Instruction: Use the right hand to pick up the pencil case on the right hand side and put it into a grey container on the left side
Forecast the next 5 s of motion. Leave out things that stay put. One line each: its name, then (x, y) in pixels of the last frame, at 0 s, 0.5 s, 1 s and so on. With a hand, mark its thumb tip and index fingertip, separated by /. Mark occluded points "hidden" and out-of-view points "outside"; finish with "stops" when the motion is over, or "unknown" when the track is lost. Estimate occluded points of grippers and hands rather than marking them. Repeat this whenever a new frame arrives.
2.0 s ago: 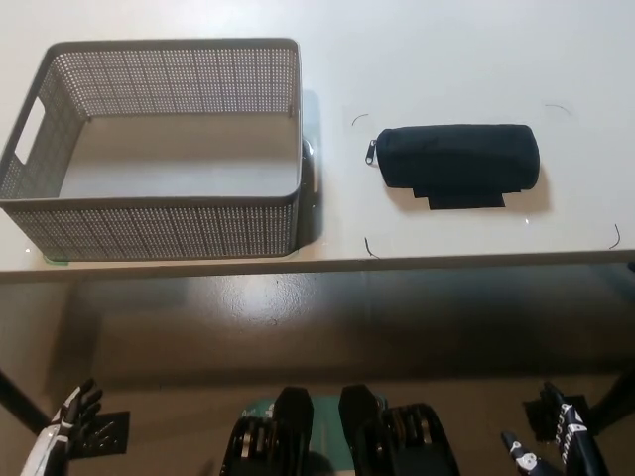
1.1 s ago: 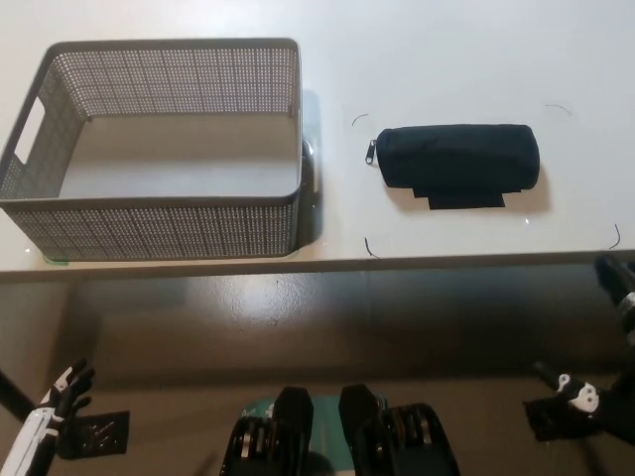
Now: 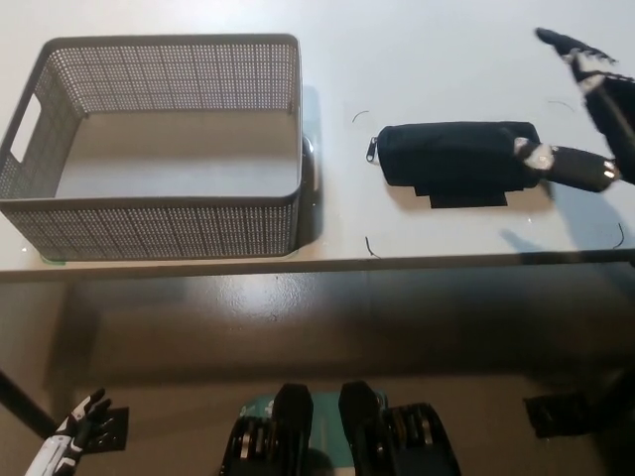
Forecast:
black zippered pencil case: (459, 157) (459, 157) (459, 157) (459, 157) (459, 157) (459, 157) (459, 157) (456, 151) (453, 149) (452, 147) (449, 136)
left robot hand: (90, 423)/(102, 391) (94, 428)/(107, 395) (105, 428)/(118, 393) (114, 430)/(124, 395) (114, 431)/(125, 396) (115, 432)/(126, 397) (120, 434)/(131, 398) (132, 432)/(142, 395) (142, 414)/(151, 378) stops
right robot hand: (501, 130)/(537, 32) (436, 145)/(453, 60) (434, 116)/(440, 48) (417, 109)/(421, 37) (412, 129)/(416, 54) (416, 144)/(418, 74) (440, 173)/(451, 118) (433, 180)/(452, 126) (434, 177)/(449, 126) (439, 165)/(444, 120) (438, 145)/(445, 106)

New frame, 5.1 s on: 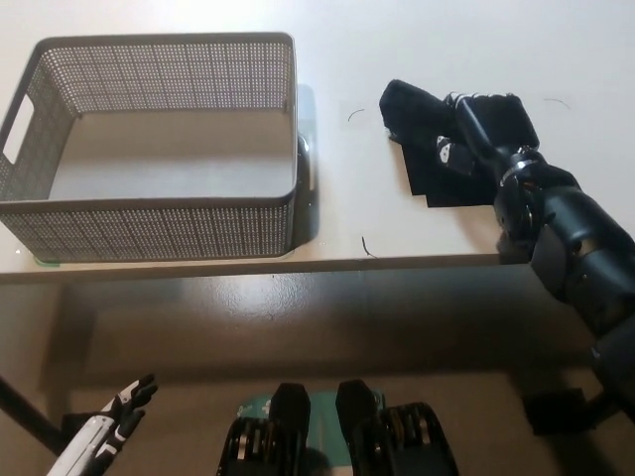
black zippered pencil case: (449, 134) (413, 74) (328, 13) (238, 26) (182, 75) (158, 153) (155, 170) stops
left robot hand: (143, 412)/(152, 376) (143, 418)/(154, 382) (149, 428)/(160, 391) (168, 436)/(179, 398) (192, 444)/(203, 403) (203, 445)/(213, 404) (207, 450)/(216, 410) (204, 464)/(213, 426) (196, 474)/(205, 446) (181, 474)/(189, 458) (161, 474)/(169, 450)
right robot hand: (438, 141)/(446, 103) (408, 71)/(412, 45) (329, 4)/(335, 0) (237, 6)/(242, 0) (188, 23)/(187, 0) (185, 97)/(186, 0) (208, 141)/(216, 27) (295, 177)/(319, 67) (428, 255)/(467, 155) (498, 378)/(543, 301) (506, 470)/(552, 431)

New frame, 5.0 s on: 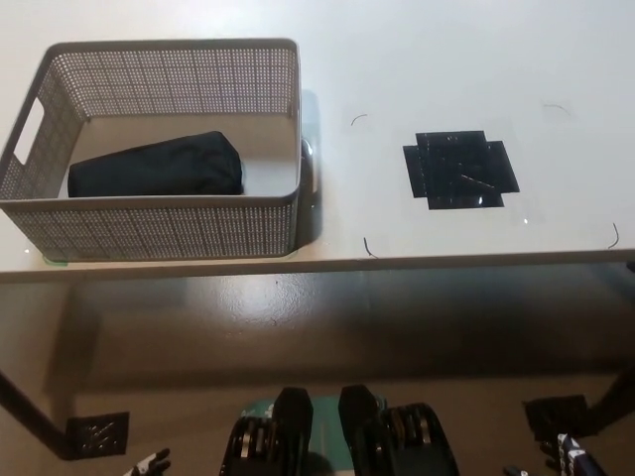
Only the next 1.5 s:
left robot hand: (161, 474)/(169, 450) (124, 461)/(135, 424) (99, 442)/(112, 406) (96, 436)/(109, 401)
right robot hand: (506, 470)/(552, 431) (520, 426)/(555, 397) (529, 399)/(552, 366) (533, 387)/(556, 353)

